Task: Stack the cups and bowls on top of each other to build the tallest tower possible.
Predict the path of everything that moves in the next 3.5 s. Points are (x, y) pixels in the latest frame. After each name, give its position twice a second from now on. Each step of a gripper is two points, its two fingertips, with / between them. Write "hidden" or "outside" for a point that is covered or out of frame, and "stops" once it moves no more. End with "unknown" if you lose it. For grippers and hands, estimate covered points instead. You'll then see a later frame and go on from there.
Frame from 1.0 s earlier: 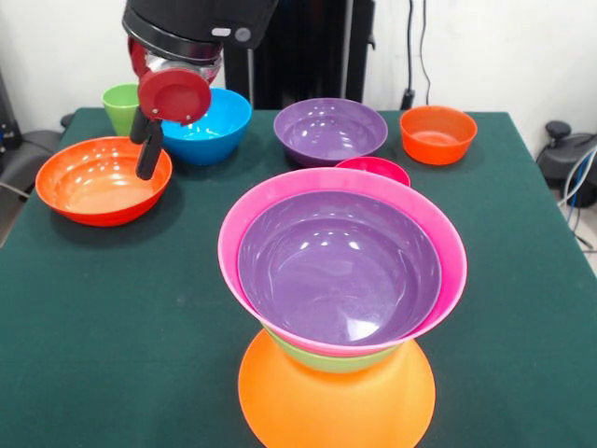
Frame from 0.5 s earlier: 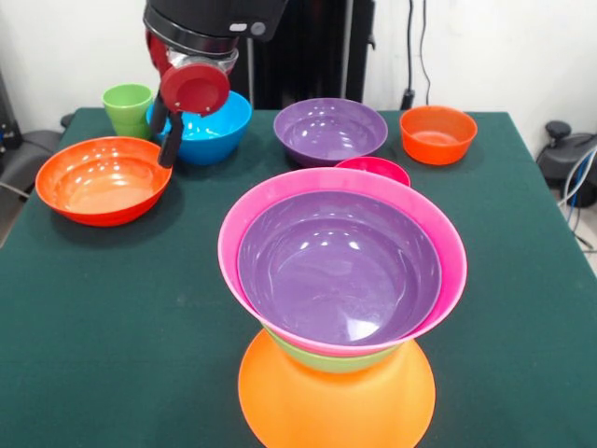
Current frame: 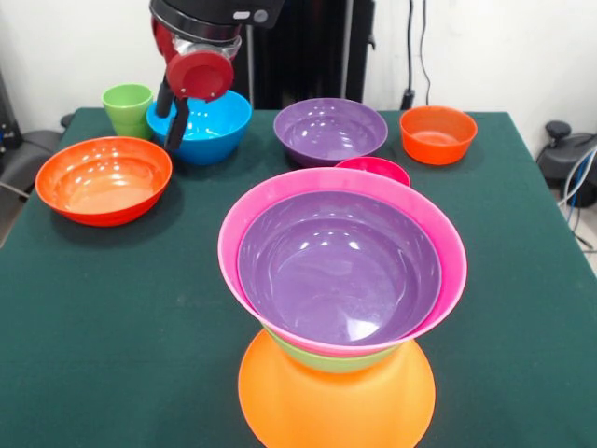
gripper: (166, 147)/(159, 122) (189, 144)/(182, 119) (217, 153)/(207, 129) (222, 164)/(212, 140) (224, 159)/(216, 135) (225, 145)/(216, 121) (208, 144)/(200, 120) (174, 157)/(166, 134)

